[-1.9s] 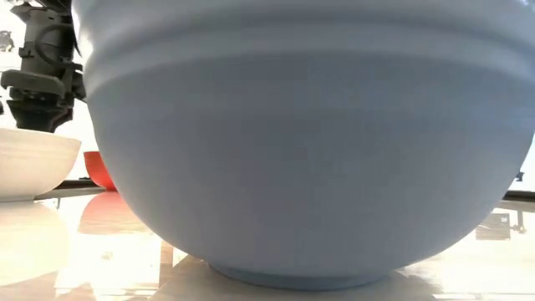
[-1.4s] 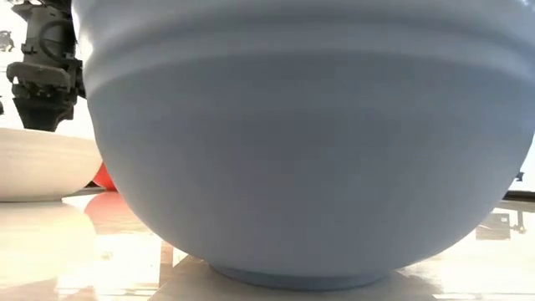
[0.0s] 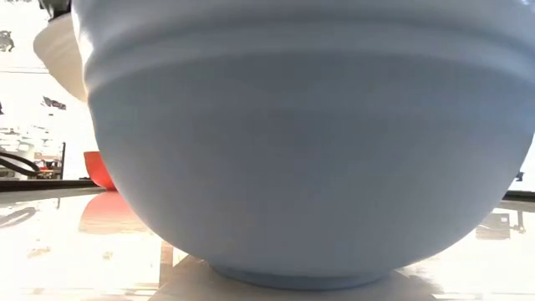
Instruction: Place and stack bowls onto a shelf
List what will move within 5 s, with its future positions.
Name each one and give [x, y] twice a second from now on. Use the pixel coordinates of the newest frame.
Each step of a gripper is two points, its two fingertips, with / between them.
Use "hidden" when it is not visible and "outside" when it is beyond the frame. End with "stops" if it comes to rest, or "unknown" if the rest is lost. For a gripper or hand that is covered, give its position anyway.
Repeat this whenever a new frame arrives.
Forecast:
light blue bowl: [306, 130] [306, 130] [306, 130] [306, 130] [306, 130] [306, 130] [306, 130] [306, 130] [306, 130] [306, 130] [290, 100]

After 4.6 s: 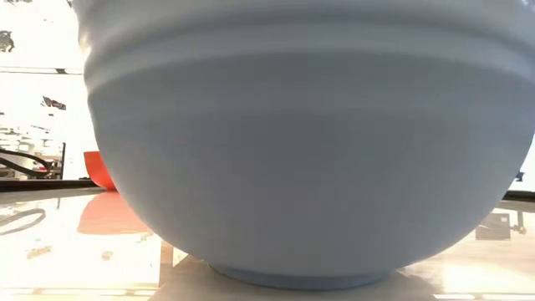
light blue bowl: [306, 130] [286, 93] [267, 55] [247, 18] [256, 31] [252, 22] [247, 9] [242, 22] [242, 57] [244, 75] [237, 80]
left gripper: outside outside outside [199, 15]/[201, 5] outside [214, 12]/[218, 2] [215, 9]/[218, 4] [212, 21]/[216, 18] [215, 55]/[220, 52] [218, 71]/[223, 69] [207, 73]/[214, 71]
right gripper: outside outside outside [283, 7]/[289, 14] [289, 29]/[294, 32] [283, 14]/[288, 18] outside outside outside outside [311, 3]/[329, 8]

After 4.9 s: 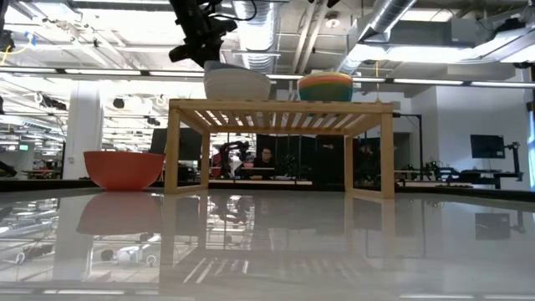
left gripper: [211, 74]/[216, 72] [194, 71]/[206, 68] [196, 82]/[207, 78] [187, 60]/[199, 56] [150, 57]/[164, 51] [75, 49]/[103, 39] [25, 47]/[61, 37] outside outside outside outside
right gripper: [310, 2]/[329, 8] [313, 4]/[331, 9] [314, 6]/[331, 10] [315, 16]/[333, 19] [308, 43]/[324, 46] [266, 7]/[274, 29] [257, 9]/[278, 33] [269, 17]/[298, 40] [272, 18]/[303, 41] [265, 15]/[297, 40] [273, 11]/[303, 36]

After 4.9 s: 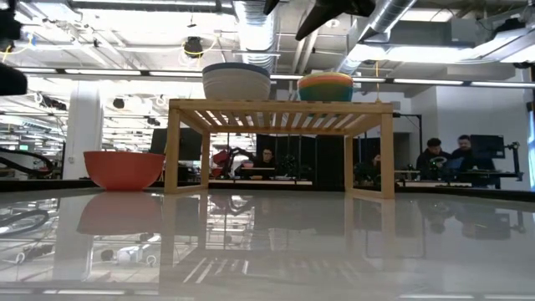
large teal bowl: hidden [46, 48] [201, 13] [238, 43] [238, 63] [236, 70] stops
left gripper: outside outside [201, 7]/[205, 3] [213, 41]/[218, 39] [213, 64]/[218, 62] [206, 64]/[217, 61] [201, 75]/[213, 71] [190, 70]/[201, 69] [162, 100]/[173, 100] [133, 142]/[144, 144] [121, 162]/[133, 162]
right gripper: [266, 14]/[297, 40] [303, 0]/[329, 21] [330, 0]/[352, 13] [343, 13]/[365, 24] [348, 21]/[369, 31] [348, 17]/[369, 27] [349, 11]/[370, 23] [351, 10]/[372, 22] [355, 18]/[375, 29] [363, 26]/[383, 32] [364, 33]/[384, 37]

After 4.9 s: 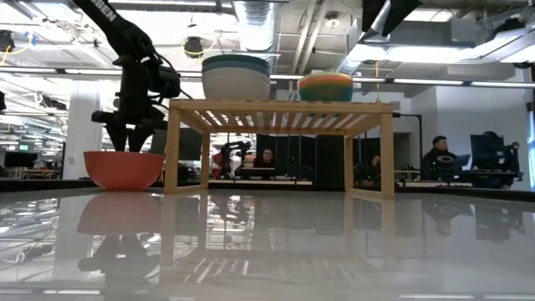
red bowl: [124, 170] [150, 162] [164, 137] [194, 103] [225, 70] [238, 60] [239, 64] stops
left gripper: [120, 162]/[134, 162] [125, 159]/[129, 159] [139, 121]/[143, 120] [168, 91]/[173, 89] [197, 60]/[202, 58] outside outside [134, 16]/[140, 18] outside [116, 41]/[146, 6] [101, 64]/[130, 26]
right gripper: [364, 33]/[384, 37] [364, 33]/[384, 38] [364, 33]/[383, 37] [363, 33]/[382, 37] [363, 33]/[381, 37] outside outside outside outside [406, 1]/[425, 21] [427, 8]/[447, 57]

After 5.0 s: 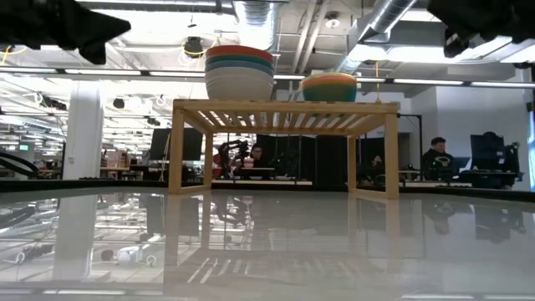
left gripper: [101, 64]/[130, 26] [102, 76]/[128, 48] [109, 89]/[137, 55] [110, 95]/[140, 62] [112, 101]/[142, 69] [114, 106]/[145, 75] [110, 115]/[145, 85] [107, 122]/[145, 92] stops
right gripper: [427, 8]/[447, 57] [441, 33]/[455, 79] [440, 38]/[455, 84] [433, 51]/[452, 93] [427, 64]/[449, 102] [420, 77]/[446, 111] [418, 80]/[447, 115] stops

